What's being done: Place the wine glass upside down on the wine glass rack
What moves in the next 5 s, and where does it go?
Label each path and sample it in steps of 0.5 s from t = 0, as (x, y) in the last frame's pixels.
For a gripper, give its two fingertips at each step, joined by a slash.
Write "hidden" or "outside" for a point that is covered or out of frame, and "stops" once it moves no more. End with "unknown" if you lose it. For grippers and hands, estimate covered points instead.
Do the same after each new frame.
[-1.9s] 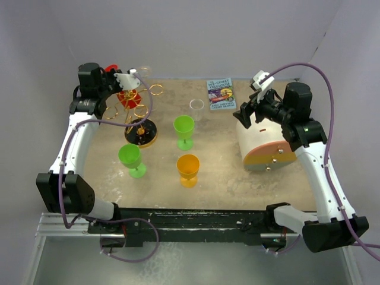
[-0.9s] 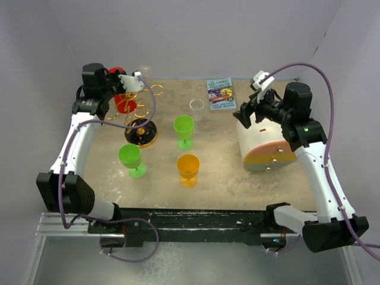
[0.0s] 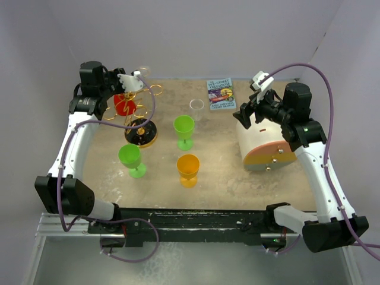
red wine glass: (122, 96) (120, 92) (118, 89) stops
orange wine glass: (188, 170) (188, 170) (188, 170) (188, 170) (188, 170) (188, 170) (188, 170) (188, 170) (191, 166) (201, 122) (201, 95)
robot's left gripper: (113, 73)/(116, 78) (110, 72)/(113, 80) (108, 75)/(112, 84) (105, 74)/(111, 89) (90, 65)/(107, 89) (79, 67)/(108, 82) (80, 77)/(109, 89) (80, 77)/(108, 89) (84, 78)/(112, 89) (110, 81)/(133, 93) (146, 78)/(160, 90)
robot's right gripper: (234, 113)/(249, 97) (234, 113)/(249, 97) (234, 114)/(249, 98) (234, 114)/(249, 98) (231, 113)/(244, 97) (198, 149)/(203, 132) (190, 161)/(194, 147) (190, 158)/(191, 155) (192, 156)/(192, 156) (215, 106)/(215, 106) (218, 75)/(218, 75)

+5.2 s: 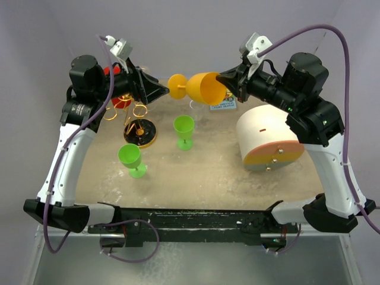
orange wine glass: (199, 88) (198, 87) (198, 88) (194, 90) (172, 79) (126, 72) (63, 67) (45, 81) (78, 96) (93, 96) (105, 97)
robot's left gripper: (159, 80)/(169, 89) (168, 85)/(172, 89) (172, 88)/(174, 90) (171, 88)/(171, 88) (145, 76)/(145, 76) (93, 70)/(93, 70) (28, 74)/(28, 74) (9, 81)/(9, 81) (61, 84)/(61, 84) (82, 78)/(82, 78) (92, 80)/(92, 80)
robot's right gripper: (217, 75)/(217, 75) (217, 74)/(217, 74) (217, 74)/(217, 74) (212, 84)/(220, 72) (219, 92)/(235, 69) (214, 101)/(230, 77) (218, 114)/(233, 95) (228, 116)/(244, 98) (230, 118)/(245, 101) stops

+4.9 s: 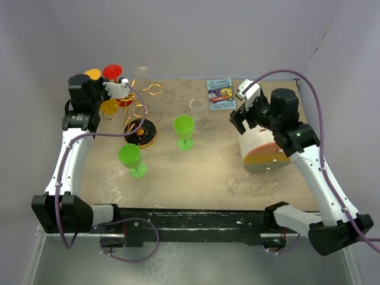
orange wine glass: (103, 96) (108, 100) (110, 104) (111, 106) (108, 109) (106, 111) (103, 112) stops
robot's left gripper: (90, 80)/(90, 80) (97, 83)/(97, 83) (100, 87)/(100, 87) (100, 87)/(100, 88) (100, 89)/(100, 90) (97, 91)/(98, 91) (95, 94)/(95, 95) (90, 85)/(102, 98) (105, 105)/(123, 121) (97, 107)/(119, 120) (89, 106)/(113, 118)
robot's right gripper: (230, 119)/(245, 102) (231, 118)/(246, 102) (230, 118)/(245, 102) (230, 118)/(245, 102) (231, 118)/(246, 102) (230, 119)/(245, 102) (231, 118)/(245, 102) (230, 119)/(246, 102) (227, 122)/(242, 103) (205, 123)/(217, 107) (196, 115)/(205, 105)

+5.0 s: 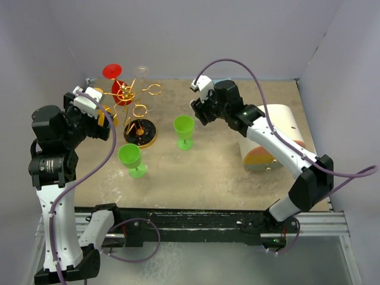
green wine glass: (184, 131) (184, 131) (184, 131) (184, 131) (184, 131) (185, 134) (187, 137) (195, 119) (198, 102) (198, 89) (198, 87)
robot's left gripper: (89, 106)/(113, 118) (88, 105)/(112, 117) (87, 106)/(112, 117) (87, 105)/(112, 117) (87, 105)/(112, 117) (88, 105)/(113, 117) (85, 101)/(112, 113) (96, 94)/(119, 105) (124, 82)/(140, 93) (161, 85)/(171, 92) (173, 93)/(177, 95)
robot's right gripper: (196, 115)/(205, 105) (197, 104)/(204, 99) (196, 110)/(204, 103) (190, 119)/(196, 113) (190, 123)/(196, 118) (190, 125)/(194, 121) (191, 127)/(191, 126) (202, 110)/(202, 110) (215, 74)/(215, 74) (212, 73)/(212, 73) (211, 74)/(212, 73)

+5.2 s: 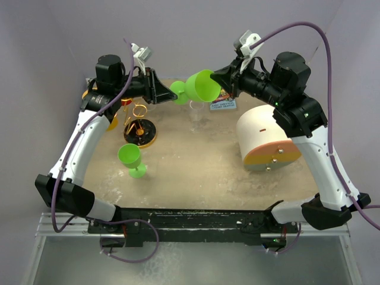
green wine glass: (198, 87) (197, 89) (194, 94) (175, 95) (142, 118) (106, 136) (87, 140) (90, 129) (100, 124) (105, 122) (108, 120)
robot's left gripper: (175, 94)/(177, 96) (178, 96)/(178, 96) (173, 95)/(173, 95) (150, 88)/(150, 88) (111, 104)/(111, 104) (73, 126)/(73, 126) (61, 127)/(61, 127) (72, 111)/(72, 111) (86, 106)/(86, 106) (94, 102)/(94, 102) (101, 100)/(101, 100)
robot's right gripper: (211, 74)/(212, 73) (211, 74)/(211, 74) (209, 81)/(217, 72) (226, 86)/(241, 70) (226, 92)/(245, 73) (225, 93)/(244, 73) stops

